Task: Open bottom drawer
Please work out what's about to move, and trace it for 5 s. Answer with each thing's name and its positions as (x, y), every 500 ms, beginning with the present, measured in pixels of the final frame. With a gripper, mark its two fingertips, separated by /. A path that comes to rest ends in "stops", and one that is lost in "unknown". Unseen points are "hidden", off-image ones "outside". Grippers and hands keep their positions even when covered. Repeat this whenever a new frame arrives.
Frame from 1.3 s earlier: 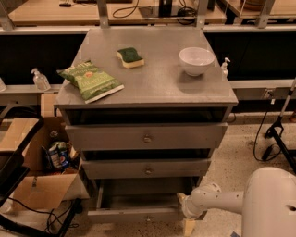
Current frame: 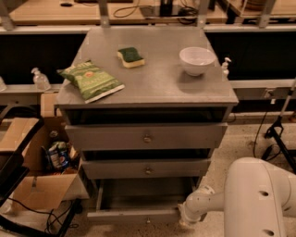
robot gripper: (179, 206)/(181, 222) (179, 207)/(181, 223) (179, 208)/(181, 224) (179, 208)/(181, 224) (179, 208)/(181, 224) (179, 208)/(181, 224) (179, 208)/(181, 224) (179, 207)/(183, 227) (180, 203)/(190, 235) (181, 208)/(188, 233) (183, 213)/(187, 230)

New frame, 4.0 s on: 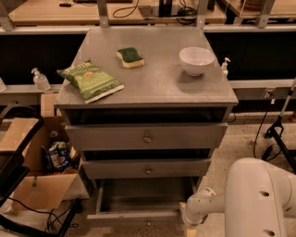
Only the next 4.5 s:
gray drawer with round knob: (147, 203) (147, 203) (147, 203) (147, 205) (147, 209) (147, 212) stops
robot gripper: (180, 203)/(190, 235) (181, 208)/(188, 233) (183, 213)/(187, 230) (184, 217)/(186, 229) (184, 221)/(186, 232) (184, 223)/(186, 233) (184, 223)/(186, 233) (184, 222)/(186, 234) (184, 219)/(188, 235) (185, 218)/(189, 235)

